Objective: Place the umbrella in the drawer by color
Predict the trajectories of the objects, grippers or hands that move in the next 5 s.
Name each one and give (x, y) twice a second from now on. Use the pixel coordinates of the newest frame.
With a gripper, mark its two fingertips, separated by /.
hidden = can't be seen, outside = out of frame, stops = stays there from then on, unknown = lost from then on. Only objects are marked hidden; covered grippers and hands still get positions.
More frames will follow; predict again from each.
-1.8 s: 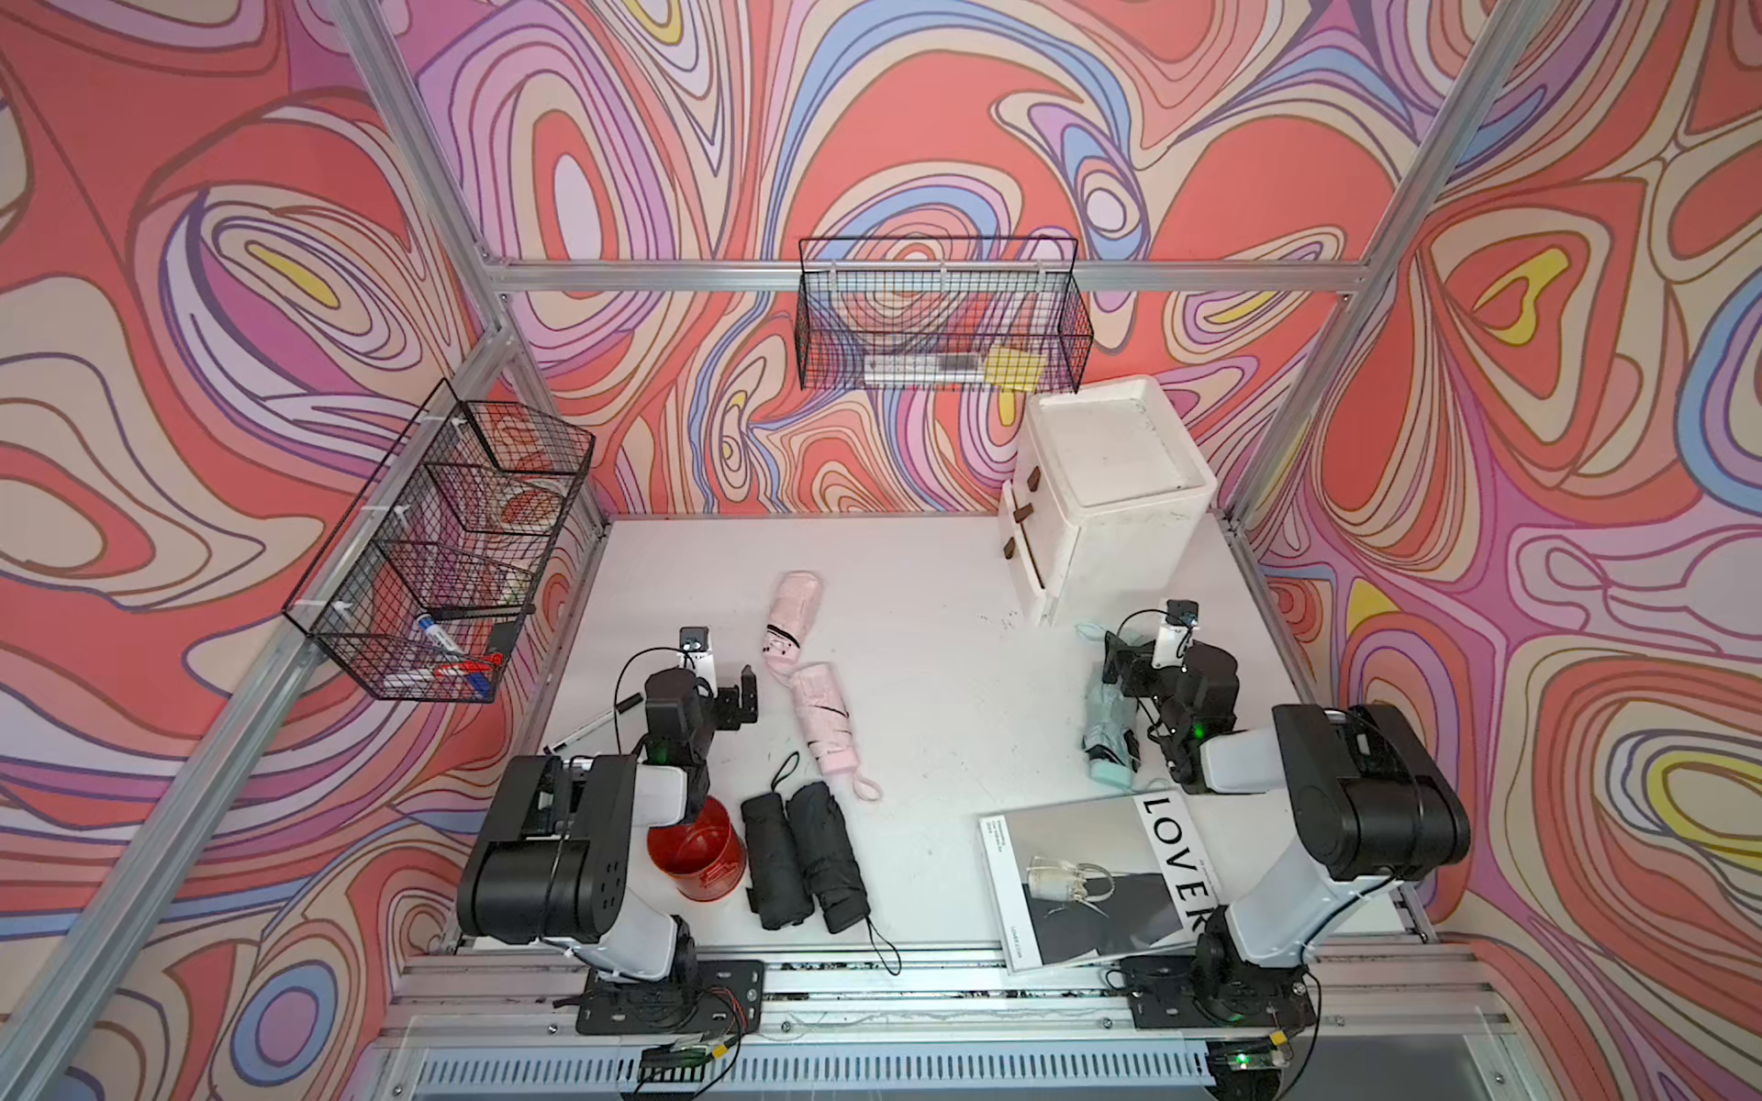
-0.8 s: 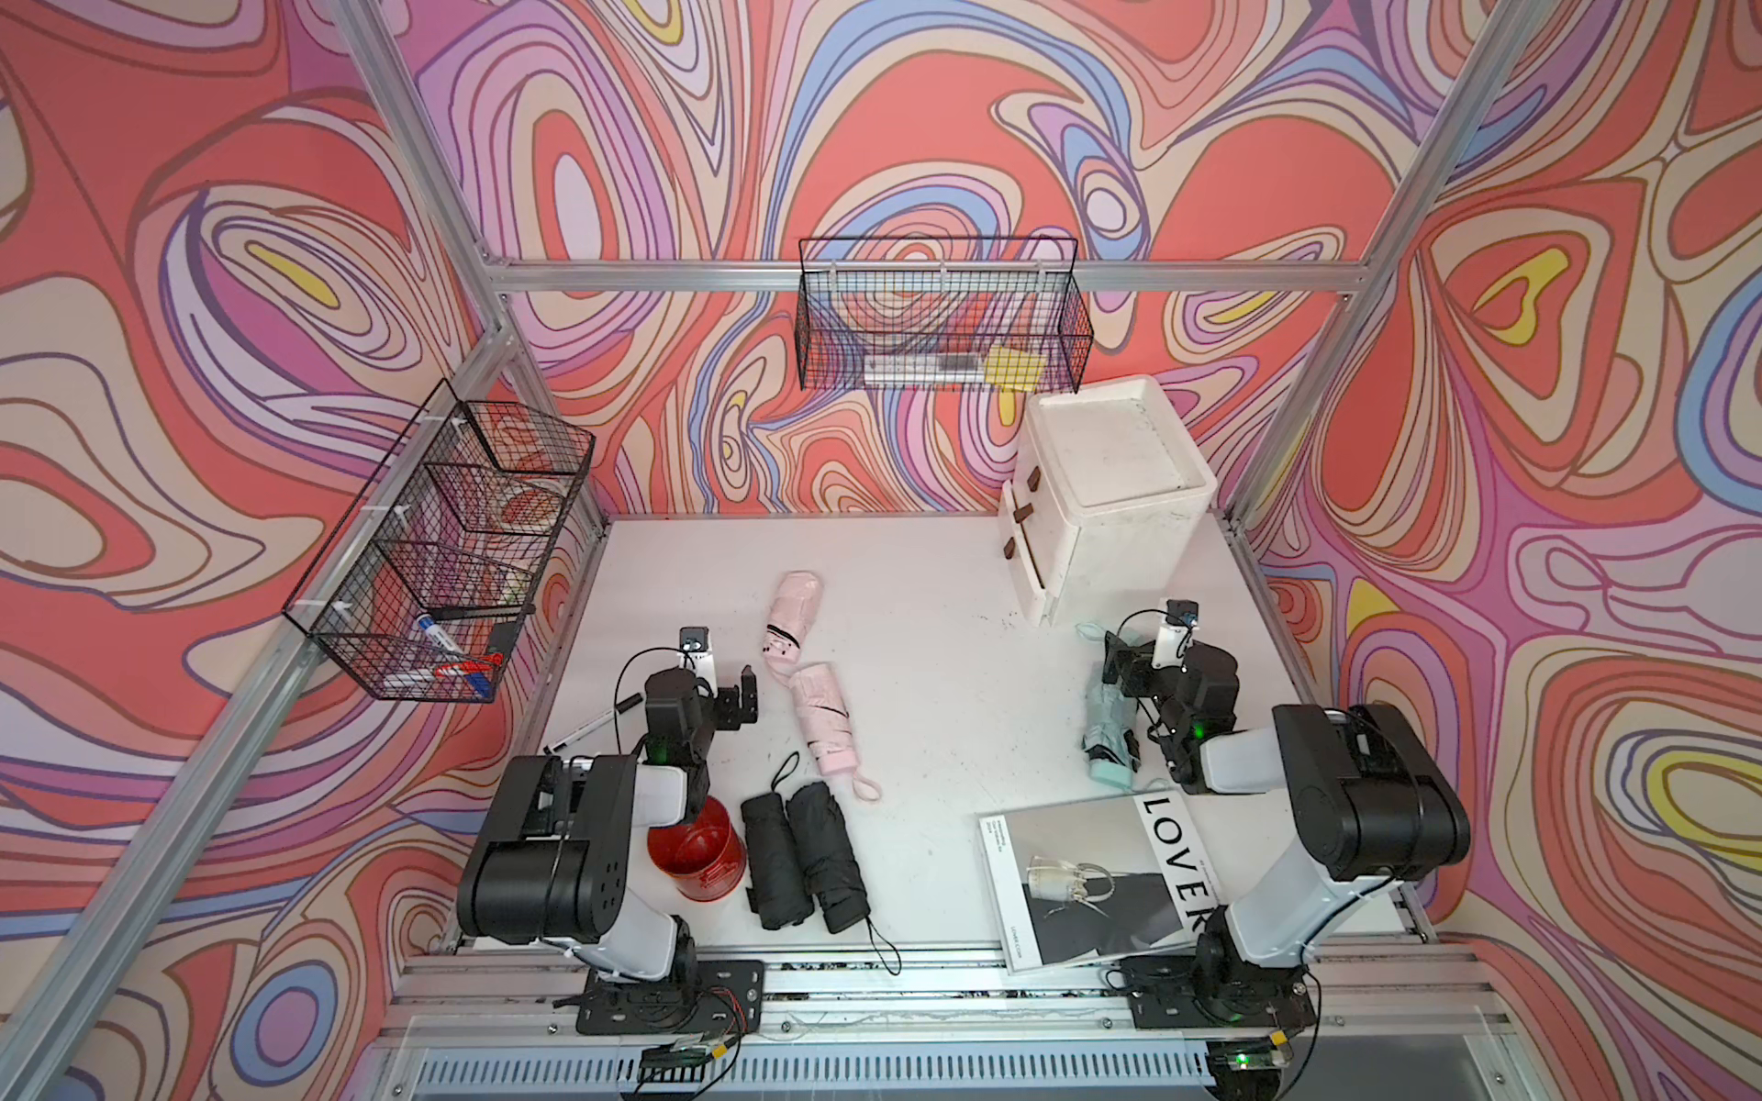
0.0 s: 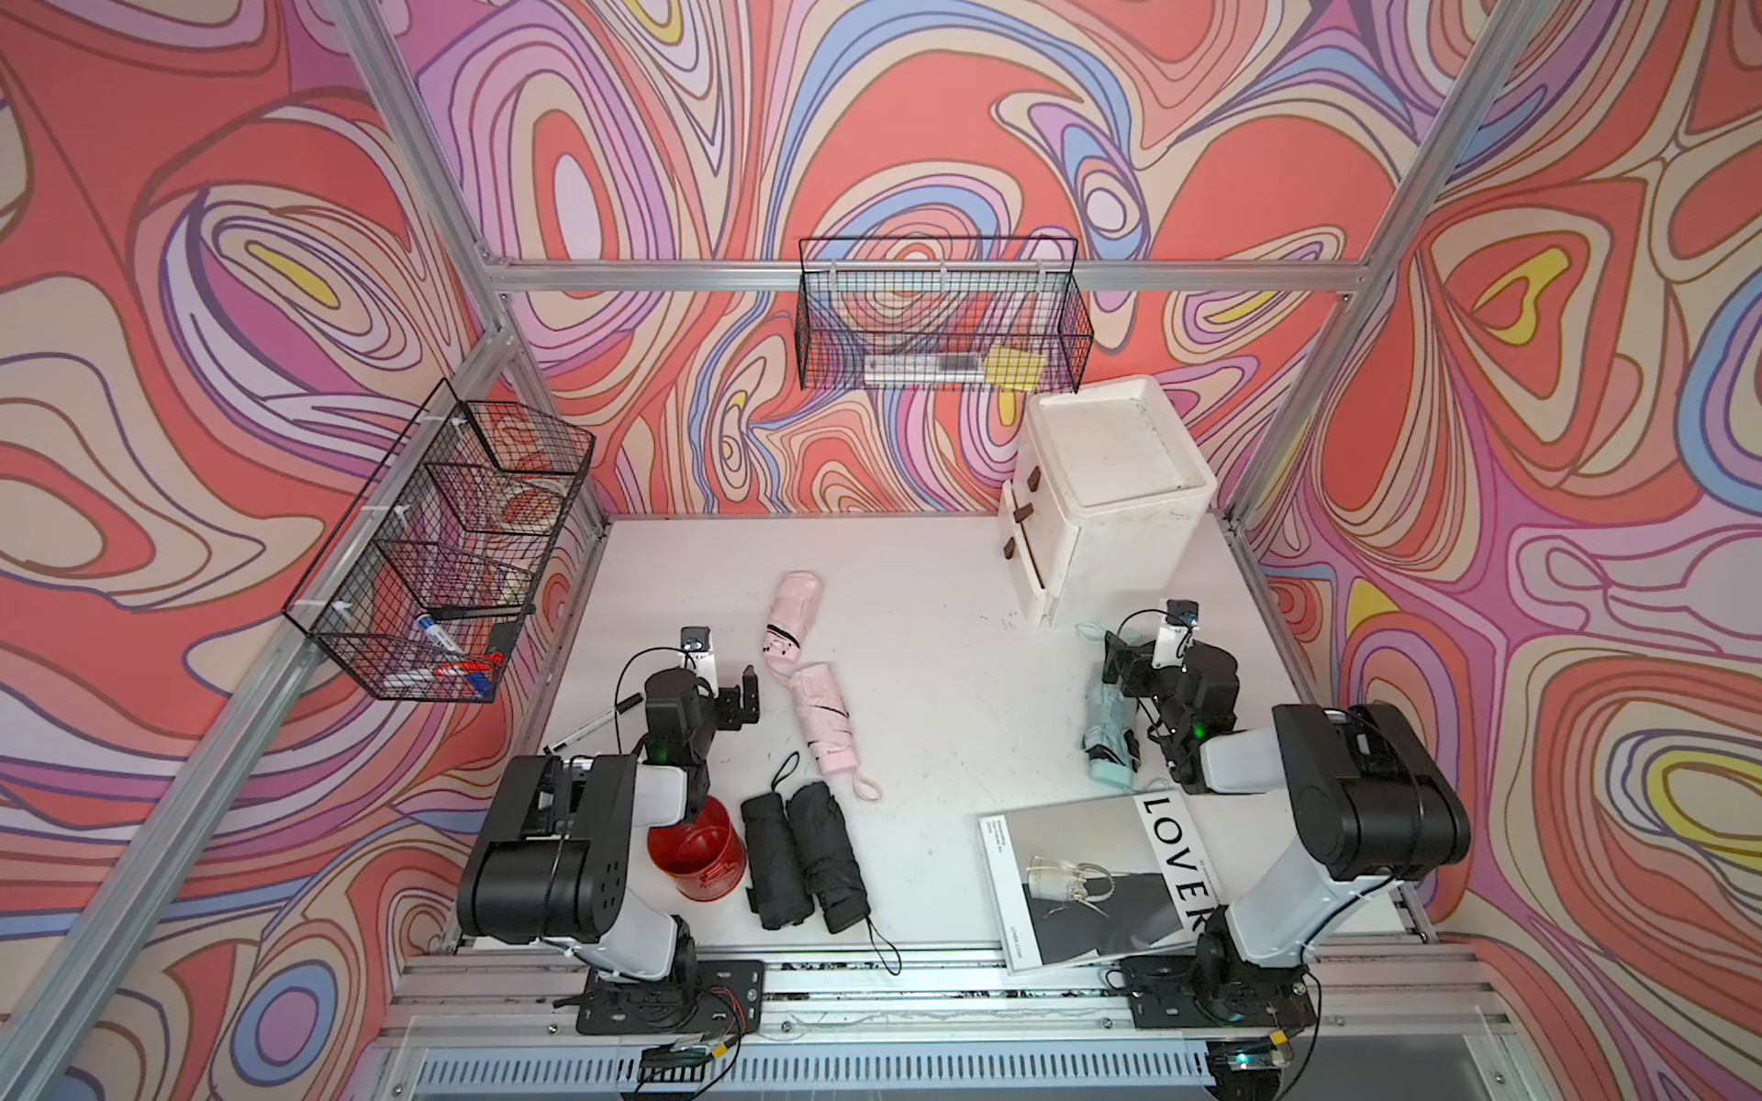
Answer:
white drawer cabinet: (1104, 504) (1104, 504) (1104, 504) (1104, 504) (1104, 504) (1101, 506) (1076, 521) (1002, 550) (955, 568) stops
white top drawer: (1107, 487) (1107, 487) (1107, 487) (1107, 487) (1107, 487) (1104, 489) (1078, 502) (1003, 536) (955, 556) stops
white middle drawer: (1096, 520) (1096, 520) (1096, 520) (1096, 520) (1096, 520) (1093, 522) (1068, 535) (998, 569) (953, 589) stops
robot's left gripper: (687, 669)/(752, 671) (648, 615)/(717, 596) (679, 647)/(738, 617) (708, 646)/(766, 619) (715, 635)/(777, 605) (718, 643)/(781, 612) (749, 633)/(813, 606) (767, 596)/(832, 571) (813, 544)/(877, 523) (783, 517)/(848, 499) (803, 511)/(857, 503)
robot's right gripper: (1107, 635)/(1169, 637) (1107, 636)/(1169, 637) (1112, 636)/(1174, 639) (1199, 477)/(1263, 515) (1194, 491)/(1227, 532) (1171, 496)/(1196, 527) (1189, 508)/(1197, 513) (1129, 519)/(1144, 523) (1009, 499)/(1044, 501) (1041, 517)/(1087, 518) (991, 602)/(1030, 602)

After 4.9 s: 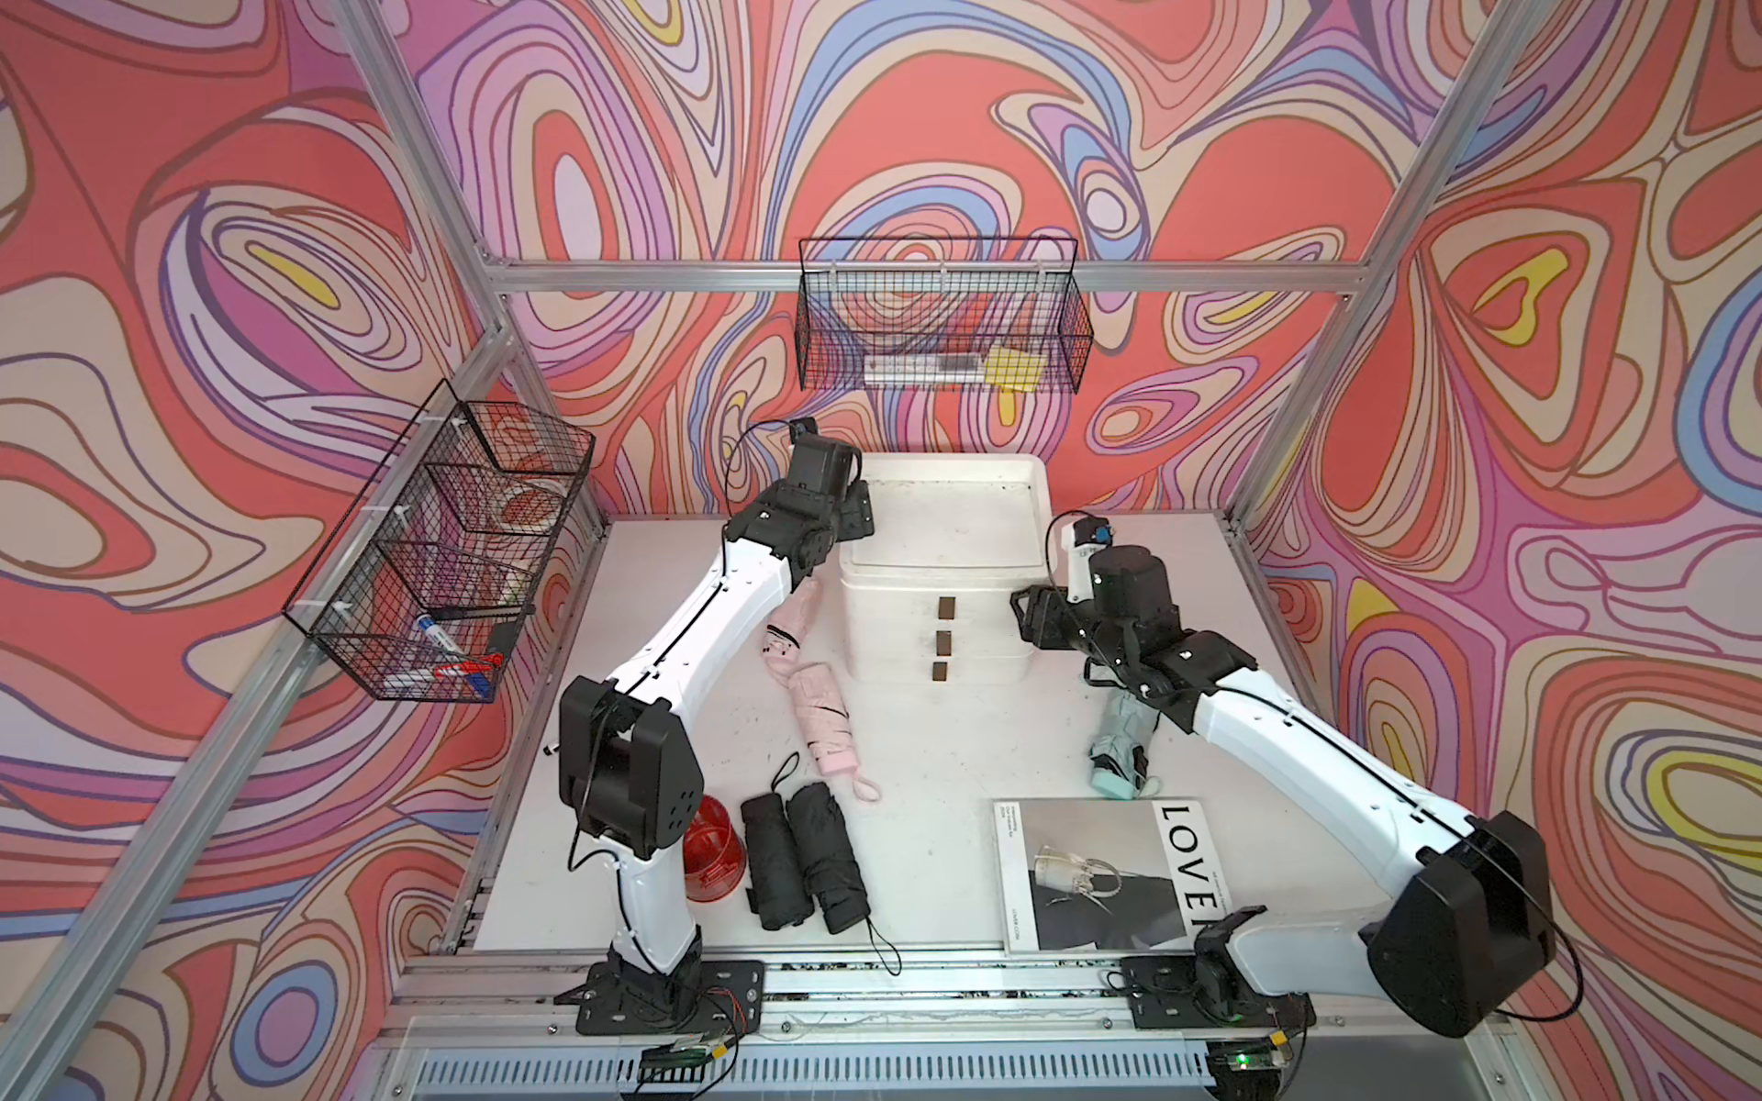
white top drawer: (944, 556) (938, 552) (931, 549) (925, 545) (930, 556) (935, 568) (942, 591) (951, 623) stops
robot's left gripper: (799, 509)/(856, 500) (839, 521)/(855, 518) (819, 534)/(833, 531) (811, 536)/(825, 532) (811, 536)/(825, 531) (815, 534)/(829, 530) (820, 527)/(835, 523) (836, 518)/(850, 516) (843, 513)/(859, 511) (797, 511)/(858, 502) (771, 604)/(836, 594)
robot's right gripper: (1011, 597)/(1051, 599) (955, 613)/(992, 612) (919, 612)/(955, 607) (921, 608)/(938, 606) (922, 602)/(939, 599) (934, 603)/(937, 603) (946, 664)/(949, 663) (951, 696)/(955, 695) (1002, 689)/(1057, 682) (1151, 699)/(1217, 718) (1093, 734)/(1146, 755)

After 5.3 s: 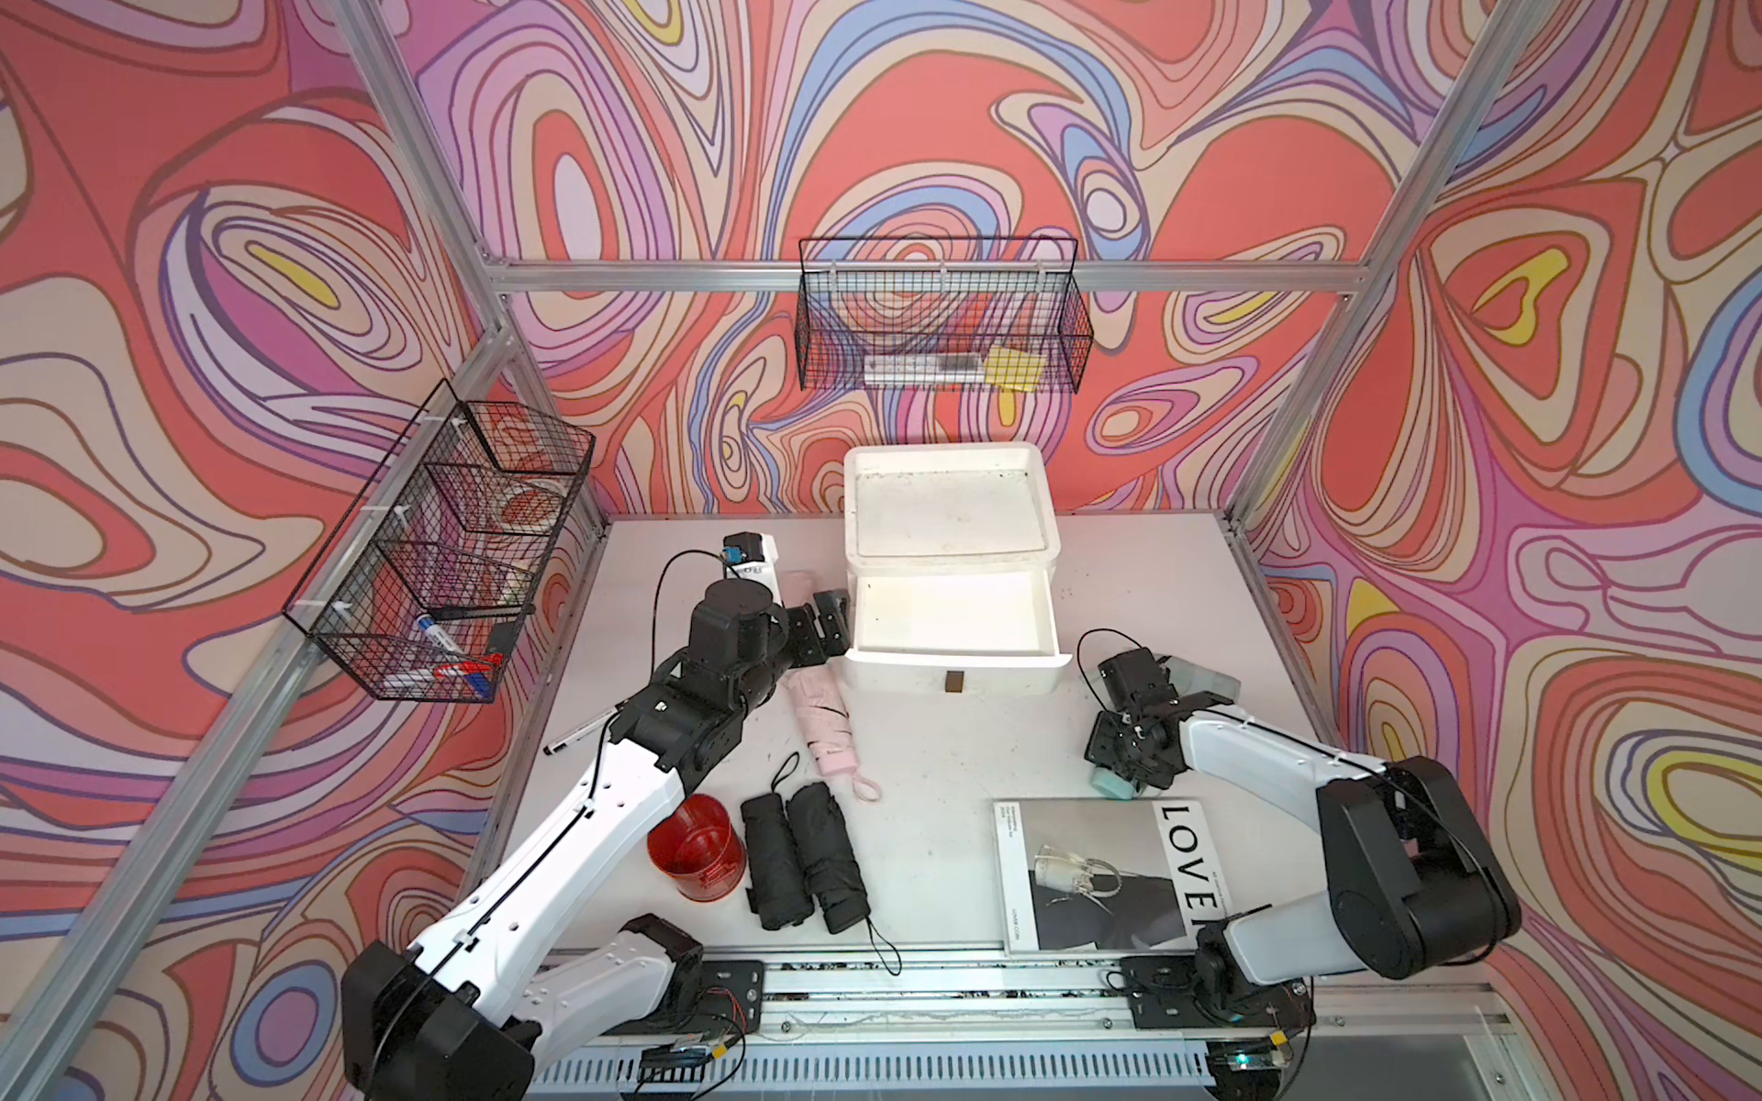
mint green folded umbrella: (1123, 740) (1198, 633) (1120, 589) (1082, 617) (1059, 578) (1021, 599) (985, 631) stops
robot's left gripper: (784, 606)/(847, 595) (831, 595)/(890, 595) (987, 567)/(1046, 600) (1060, 576)/(1120, 607) (1076, 566)/(1097, 575) (1032, 498)/(1046, 520) (1023, 613)/(1024, 640) (996, 579)/(1004, 644) (969, 522)/(1023, 592) (916, 632)/(981, 675) (910, 700)/(969, 760)
robot's right gripper: (1097, 749)/(1139, 765) (1163, 650)/(1187, 662) (1089, 616)/(1105, 610) (1055, 647)/(1067, 636) (1045, 648)/(1066, 629) (1090, 645)/(1129, 627) (1128, 632)/(1180, 635) (1139, 630)/(1193, 648) (1114, 627)/(1170, 660) (1177, 638)/(1214, 699) (1176, 644)/(1192, 708)

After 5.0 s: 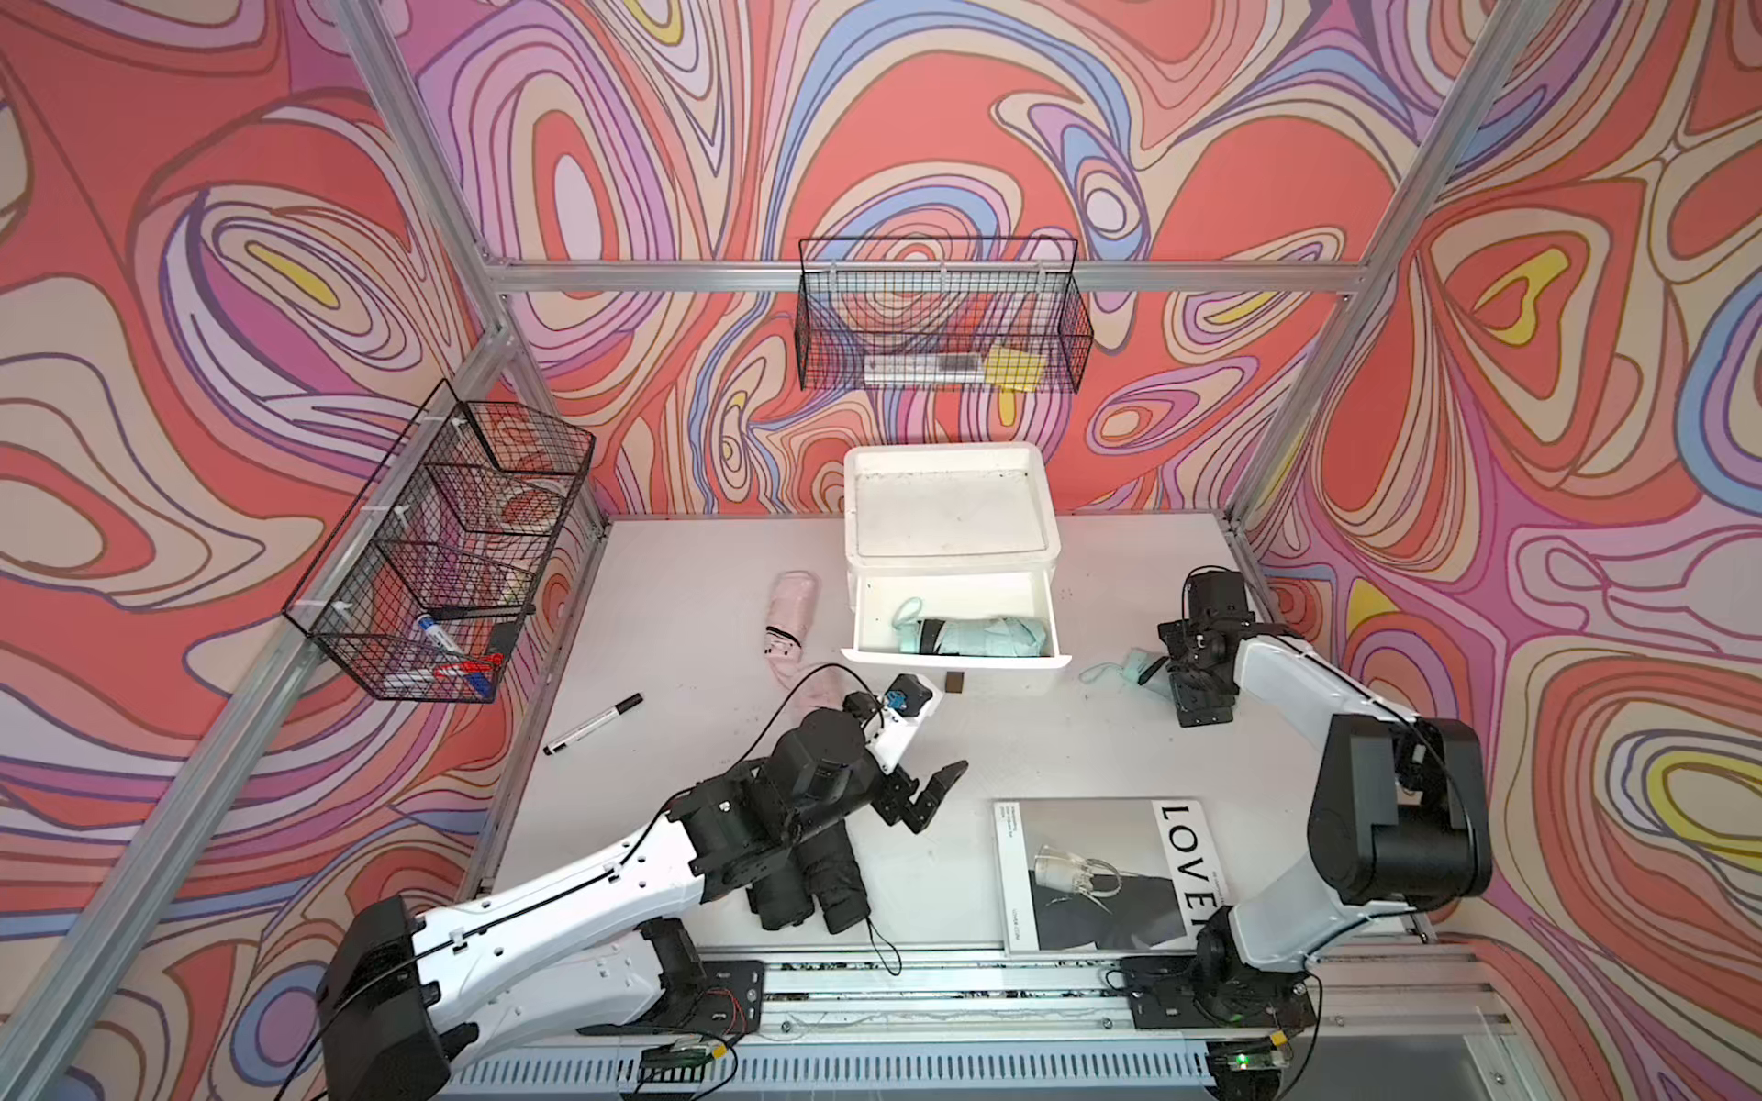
mint green folded umbrella: (1181, 683) (1181, 683) (1186, 687) (1211, 707) (1180, 664) (1116, 606) (1088, 647) (1065, 679) (1042, 678) (999, 602) (972, 597)
robot's left gripper: (906, 705)/(964, 764) (881, 691)/(945, 745) (868, 683)/(936, 732) (855, 681)/(926, 726) (857, 683)/(928, 725) (885, 653)/(959, 689) (991, 629)/(1058, 677) (1044, 648)/(1099, 698) (1038, 663)/(1061, 685) (1020, 568)/(1043, 604) (986, 563)/(999, 622)
robot's right gripper: (1175, 647)/(1190, 711) (1167, 647)/(1168, 705) (1169, 675)/(1175, 716) (1193, 708)/(1200, 727) (1171, 605)/(1197, 620) (1087, 606)/(1106, 603) (1048, 683)/(1056, 664) (1035, 709)/(1037, 685) (1028, 730)/(1033, 674) (1091, 680)/(1139, 636) (1105, 671)/(1162, 640)

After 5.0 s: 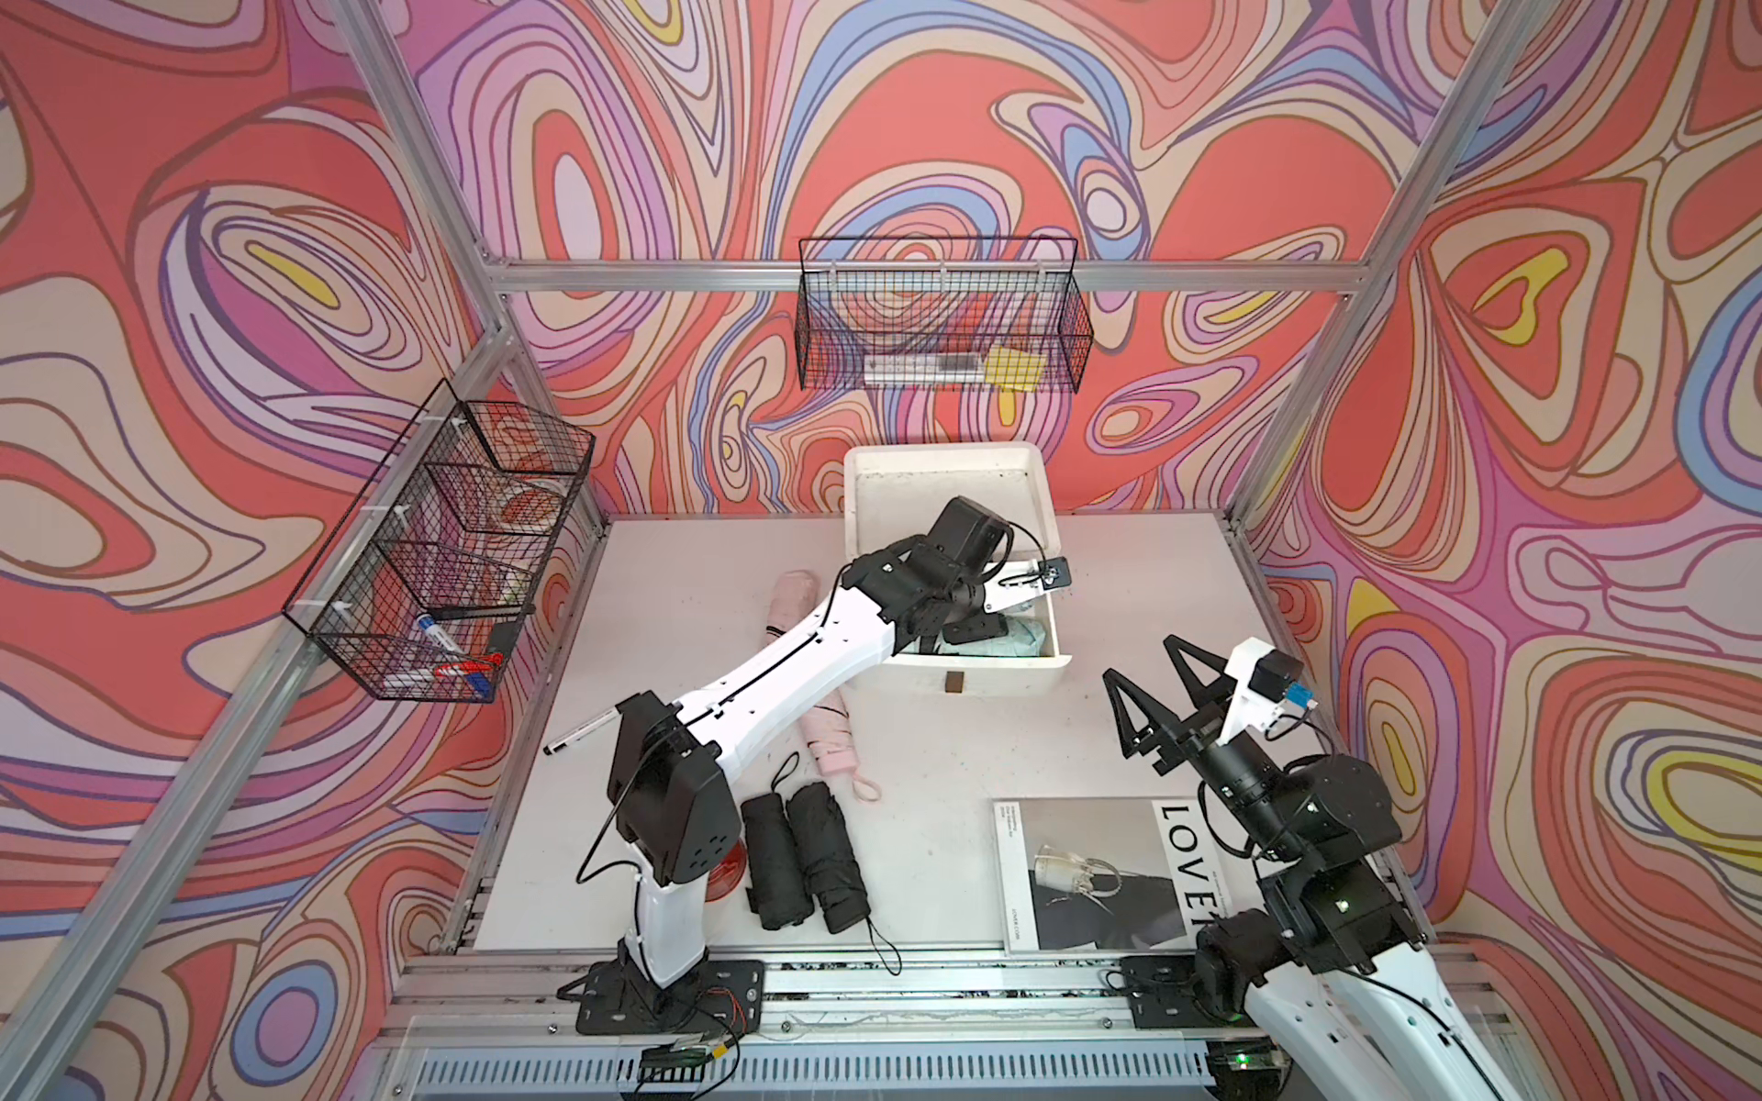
white top drawer: (953, 628) (953, 628) (953, 628) (953, 628) (947, 630) (955, 628) (950, 633) (944, 614) (942, 601) (939, 589) (939, 567)
mint green folded umbrella: (972, 597) (966, 597) (961, 595) (961, 595) (952, 599) (950, 595) (944, 603) (936, 592) hidden hidden hidden
robot's left gripper: (988, 566)/(999, 618) (970, 534)/(999, 608) (825, 409)/(901, 439) (815, 476)/(871, 483) (843, 493)/(855, 492) (808, 518)/(821, 514) (804, 529)/(817, 524) (814, 533)/(828, 529) stops
robot's right gripper: (1106, 671)/(1163, 640) (1095, 668)/(1152, 640) (1104, 648)/(1163, 645) (1095, 638)/(1147, 636) (1060, 645)/(1095, 644) (946, 706)/(988, 693) (942, 691)/(986, 677) (934, 605)/(976, 595) (937, 696)/(972, 684) (922, 683)/(959, 669) (902, 630)/(940, 617)

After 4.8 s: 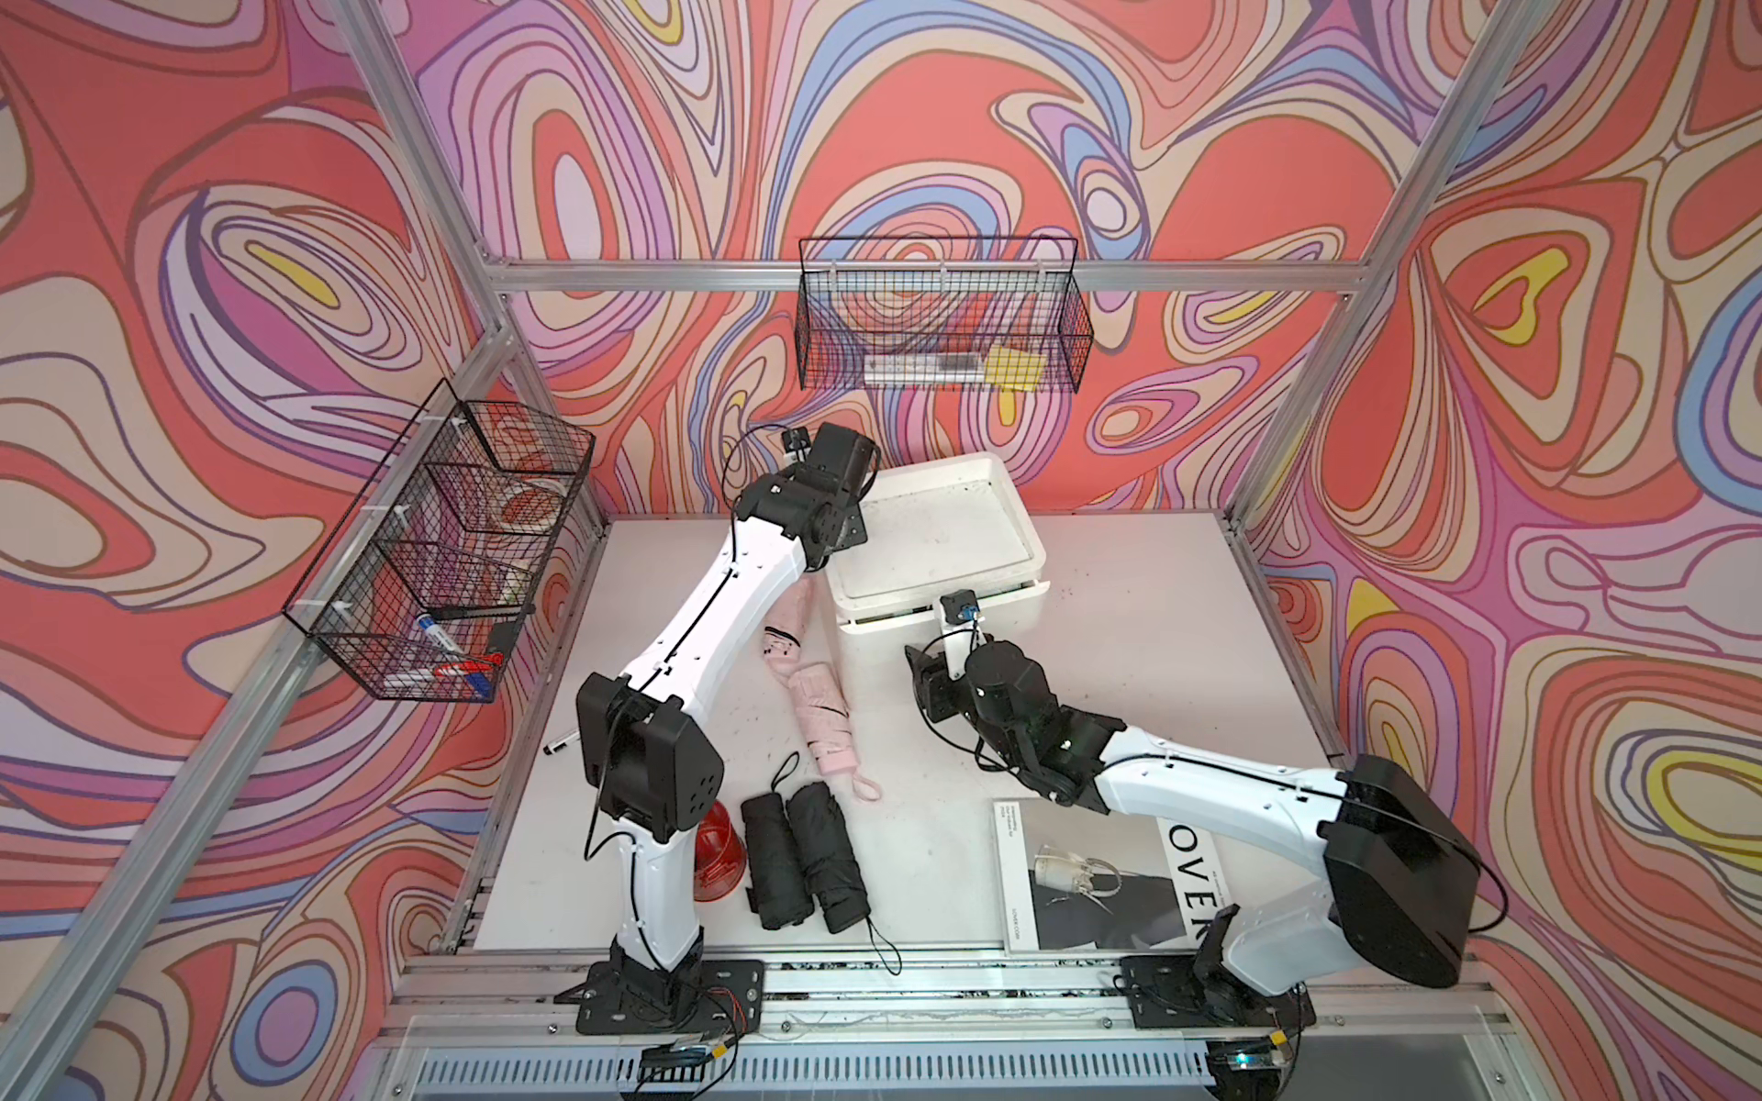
white drawer cabinet: (933, 573) (937, 573) (939, 573) (939, 573) (939, 573) (941, 571) (953, 570) (966, 571) (982, 574) (998, 576) (1010, 578)
white top drawer: (939, 570) (939, 564) (939, 562) (939, 562) (939, 562) (941, 560) (954, 560) (968, 563) (983, 566) (1000, 568) (1013, 570)
white middle drawer: (933, 600) (937, 600) (939, 600) (939, 600) (939, 600) (944, 617) (963, 653) (980, 679) (991, 685) (1001, 689) (1010, 691)
robot's left gripper: (818, 534)/(831, 531) (816, 531)/(829, 526) (822, 535)/(836, 531) (822, 535)/(836, 531) (822, 535)/(837, 531) (823, 533)/(837, 529) (842, 521)/(856, 517) (855, 519)/(869, 515) (878, 515)/(892, 512) (899, 512)/(914, 509) (828, 580)/(905, 569)
robot's right gripper: (907, 648)/(945, 634) (901, 626)/(940, 615) (944, 686)/(978, 679) (929, 652)/(958, 650) (938, 656)/(947, 655) (947, 665)/(949, 664) (971, 712)/(973, 712) (981, 743)/(983, 743) (990, 740)/(1028, 733) (1011, 679)/(1068, 662) (1006, 690)/(1062, 669)

